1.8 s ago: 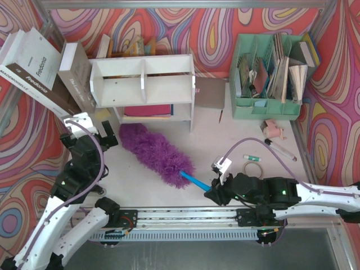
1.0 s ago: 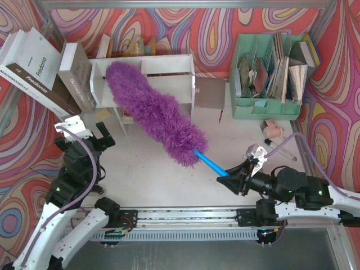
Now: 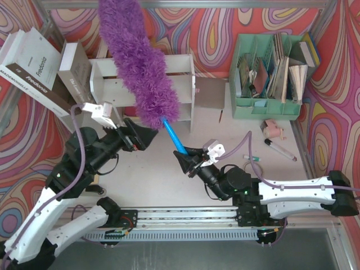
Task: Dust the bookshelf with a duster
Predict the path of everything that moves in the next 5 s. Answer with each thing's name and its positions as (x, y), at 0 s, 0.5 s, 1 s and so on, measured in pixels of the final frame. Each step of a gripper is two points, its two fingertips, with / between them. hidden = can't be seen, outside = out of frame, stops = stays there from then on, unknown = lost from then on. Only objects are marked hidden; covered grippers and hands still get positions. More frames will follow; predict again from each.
purple duster with blue handle: (141, 69) (143, 66) (144, 63) (139, 64) (135, 64) (141, 64) (133, 66) (130, 75) (121, 83) (114, 97) (114, 87)
robot's left gripper: (141, 129)/(157, 130) (157, 129)/(172, 133) (160, 122)/(173, 125) (163, 118)/(171, 119) (162, 117)/(171, 118) (167, 118)/(171, 118) (155, 121)/(159, 121) (146, 129)/(150, 128) (132, 137)/(136, 135) (128, 150)/(133, 149) (123, 134)/(127, 133)
robot's right gripper: (175, 150)/(180, 146) (172, 146)/(178, 143) (170, 147)/(175, 144) (165, 150)/(170, 147) (162, 151)/(167, 147) (157, 153)/(162, 149) (159, 157)/(168, 150) (182, 145)/(197, 137) (185, 146)/(200, 140) (189, 147)/(204, 141) (191, 148)/(206, 142)

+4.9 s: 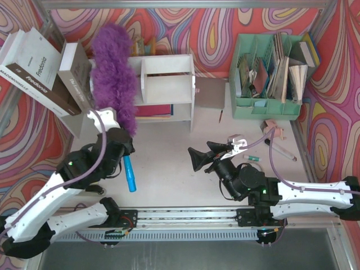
purple duster with blue handle: (116, 88) (106, 83) (95, 77) (81, 74) (60, 75) (40, 75) (39, 72) (38, 75) (41, 77) (66, 71) (89, 66)
robot's left gripper: (127, 138)/(132, 137) (99, 128)/(104, 127) (101, 131)/(106, 129) (112, 128)/(117, 126) (76, 123)/(81, 121) (70, 131)/(75, 128) (95, 126)/(100, 124) (96, 123)/(101, 121) (76, 130)/(81, 127) (98, 126)/(103, 124) (110, 120)/(115, 118)
robot's right gripper: (191, 147)/(206, 142) (192, 149)/(207, 144) (194, 149)/(209, 144) (195, 149)/(213, 143) (193, 150)/(213, 144) (193, 151)/(214, 145) (197, 151)/(217, 146) (196, 151)/(216, 147) stops

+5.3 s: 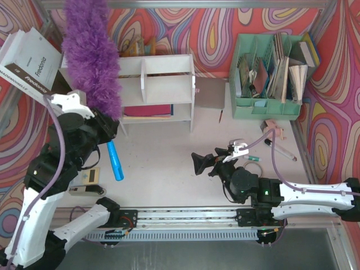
purple duster with blue handle: (94, 66) (121, 76) (144, 84) (177, 87) (150, 78) (141, 80) (147, 85) (161, 74) (159, 67) (164, 68) (162, 69)
robot's left gripper: (115, 121)/(119, 120) (130, 128)/(134, 127) (152, 129)/(156, 128) (181, 135)/(185, 135) (153, 129)/(157, 129) (136, 135)/(140, 134) (160, 131)/(165, 130) (160, 127)/(164, 127) (171, 121)/(175, 120) (179, 123)/(183, 122) (181, 124)/(184, 123)
robot's right gripper: (194, 153)/(214, 148) (194, 153)/(214, 149) (196, 153)/(216, 149) (198, 153)/(218, 150) (199, 153)/(219, 150) (199, 153)/(219, 150) (199, 153)/(219, 150) (185, 160)/(204, 152) (163, 163)/(181, 151) (162, 153)/(179, 144) (162, 153)/(173, 147)

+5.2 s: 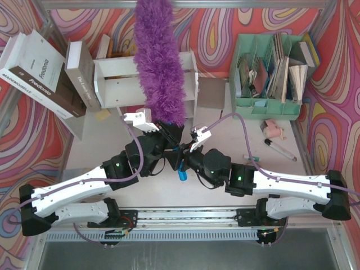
purple duster with blue handle: (161, 70) (160, 69) (160, 73) (141, 108) (133, 142) (128, 167) (121, 154) (119, 143) (121, 141) (123, 140) (127, 147)
robot's left gripper: (181, 125)/(184, 124) (178, 124)/(185, 123) (151, 118)/(172, 113) (73, 106)/(97, 97) (63, 114)/(88, 104) (59, 117)/(84, 106) (57, 120)/(81, 109) (53, 125)/(76, 113) (51, 129)/(73, 117) stops
robot's right gripper: (164, 152)/(172, 148) (166, 152)/(171, 149) (176, 151)/(180, 148) (186, 173)/(189, 168) (194, 186)/(196, 181) (186, 196)/(187, 190) (165, 191)/(168, 186) (140, 179)/(144, 176) (142, 181)/(146, 178) (145, 179)/(149, 176) (152, 184)/(156, 182)

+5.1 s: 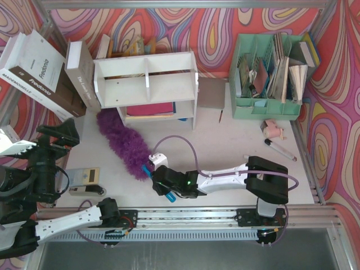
purple duster with blue handle: (128, 148) (107, 145) (106, 155) (101, 148) (107, 156) (107, 145) (119, 143) (128, 142) (129, 144) (126, 144) (124, 148)
robot's left gripper: (50, 131)/(71, 119) (50, 131)/(71, 119) (50, 131)/(72, 119) (51, 131)/(73, 119) (52, 131)/(74, 119) (52, 131)/(74, 119) (59, 129)/(84, 119) stops
robot's right gripper: (153, 187)/(157, 184) (136, 182)/(140, 178) (140, 191)/(143, 187) (134, 183)/(138, 179) (144, 191)/(147, 188) (141, 181)/(144, 178) (152, 183)/(155, 180) (154, 174)/(158, 171) (159, 185)/(163, 181) (155, 179)/(159, 176) (155, 190)/(158, 187)

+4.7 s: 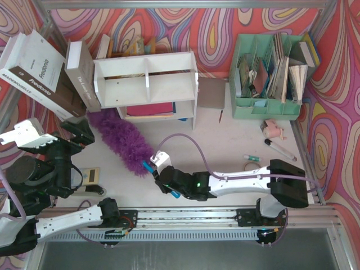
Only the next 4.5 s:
purple duster with blue handle: (124, 142) (123, 148) (120, 148) (118, 148) (128, 162) (132, 163) (135, 159) stops
robot's left gripper: (60, 129)/(85, 118) (60, 129)/(85, 118) (60, 129)/(84, 119) (60, 129)/(85, 118) (63, 128)/(88, 118) (64, 129)/(90, 119) (70, 128)/(95, 119) (80, 126)/(108, 120) (102, 121)/(128, 121) (105, 143)/(126, 141)
robot's right gripper: (156, 181)/(160, 178) (143, 190)/(146, 186) (143, 182)/(146, 179) (157, 180)/(160, 176) (177, 187)/(179, 183) (179, 181)/(180, 177) (181, 178)/(183, 174) (182, 178)/(188, 165) (195, 143)/(212, 131) (217, 129)/(237, 127)

